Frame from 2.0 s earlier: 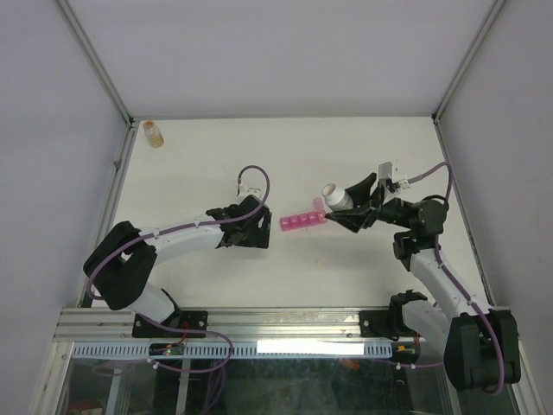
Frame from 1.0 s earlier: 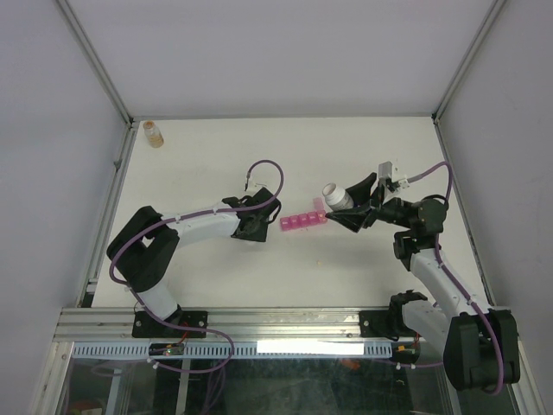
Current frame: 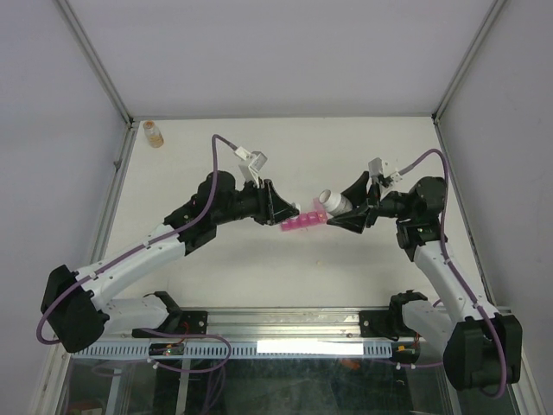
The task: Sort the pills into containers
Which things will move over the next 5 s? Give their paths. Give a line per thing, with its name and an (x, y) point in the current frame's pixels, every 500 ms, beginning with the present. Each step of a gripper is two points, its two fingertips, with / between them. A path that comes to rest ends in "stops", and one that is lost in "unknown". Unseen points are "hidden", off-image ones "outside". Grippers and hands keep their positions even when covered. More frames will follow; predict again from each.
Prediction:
white pill bottle: (338, 205) (334, 210) (333, 213) (331, 215) (328, 217) (326, 217) (324, 218) (324, 218) (325, 220) (325, 225) (324, 226)
white bottle cap: (295, 208) (305, 208) (308, 208) (309, 209) (310, 210) (310, 210) (309, 211) (310, 212) (312, 214) (311, 219) (310, 221)
robot's left gripper: (291, 208)/(297, 210) (307, 208)/(310, 210) (307, 208)/(310, 210) (308, 209)/(311, 210) (308, 209)/(311, 210) (307, 210)/(310, 211) (305, 211)/(309, 212) (306, 212)/(311, 214) (309, 213)/(313, 216) (311, 218)/(313, 227) (317, 221)/(315, 247)
robot's right gripper: (327, 218)/(327, 202) (325, 226)/(324, 210) (324, 229)/(322, 213) (321, 232)/(320, 216) (318, 232)/(318, 216) (316, 232)/(317, 216) (315, 233)/(316, 217) (315, 234)/(316, 219) (316, 236)/(317, 222) (317, 242)/(316, 229) (316, 242)/(314, 227)

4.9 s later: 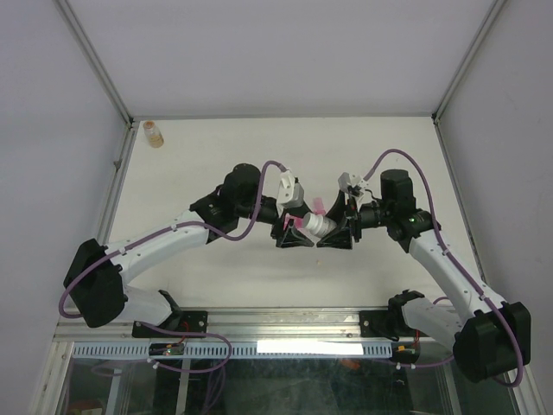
robot's left gripper: (317, 221)/(315, 244) (308, 219)/(309, 252) (280, 213)/(292, 231) (286, 206)/(301, 208) (297, 203)/(315, 205) (303, 205)/(319, 207) (306, 209)/(319, 211) (308, 211)/(320, 213) (308, 214)/(321, 216) (310, 216)/(319, 219) (316, 218)/(321, 229)

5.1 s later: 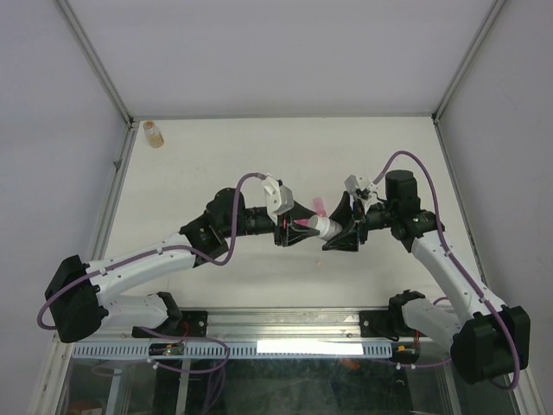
robot's left gripper: (318, 220)/(321, 233) (311, 216)/(313, 252) (289, 208)/(298, 234) (300, 209)/(304, 212) (310, 211)/(313, 212) (312, 210)/(316, 211) (294, 203)/(312, 211) (295, 216)/(311, 219) (304, 214)/(317, 216) (310, 212)/(319, 214) (313, 215)/(320, 216)

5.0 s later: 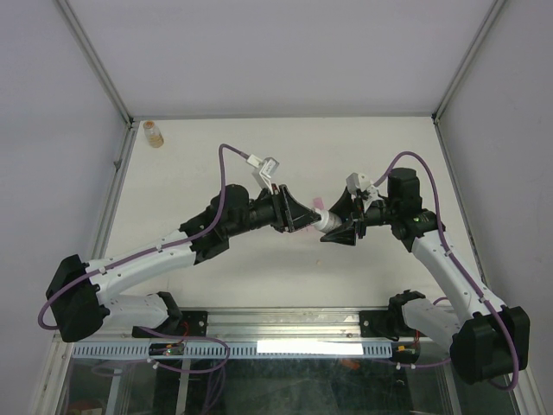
robot's left gripper: (314, 215)/(320, 216) (314, 214)/(321, 216) (317, 213)/(324, 216) (322, 218)/(325, 228) (326, 213)/(325, 234) (318, 215)/(320, 246) (289, 214)/(299, 235) (303, 198)/(322, 204) (309, 207)/(326, 212) (314, 214)/(325, 218) (319, 216)/(326, 223)

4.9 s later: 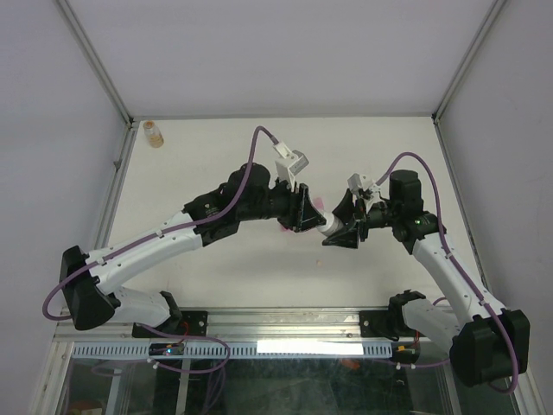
robot's left gripper: (318, 216)/(326, 222) (324, 213)/(324, 228) (306, 186)/(317, 220) (285, 201)/(298, 218) (300, 204)/(320, 214) (316, 207)/(330, 214) (323, 211)/(331, 216) (327, 210)/(327, 234) (298, 191)/(314, 218) (309, 213)/(326, 221) (317, 210)/(330, 216)

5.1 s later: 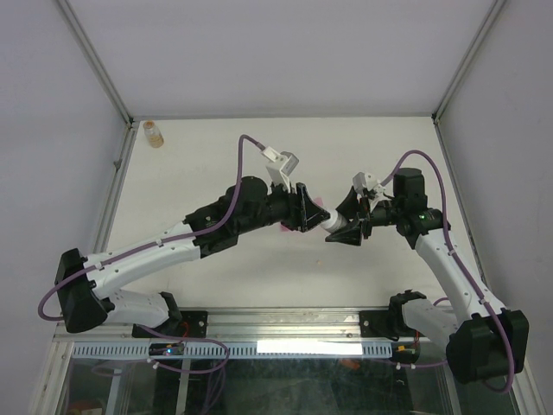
robot's left gripper: (319, 210)/(330, 215) (323, 211)/(332, 216) (330, 217)/(330, 229) (311, 201)/(319, 237) (303, 204)/(320, 216) (317, 207)/(332, 213) (323, 212)/(332, 217) (329, 216)/(329, 231) (308, 199)/(320, 231) (295, 215)/(308, 231) (299, 210)/(315, 223)

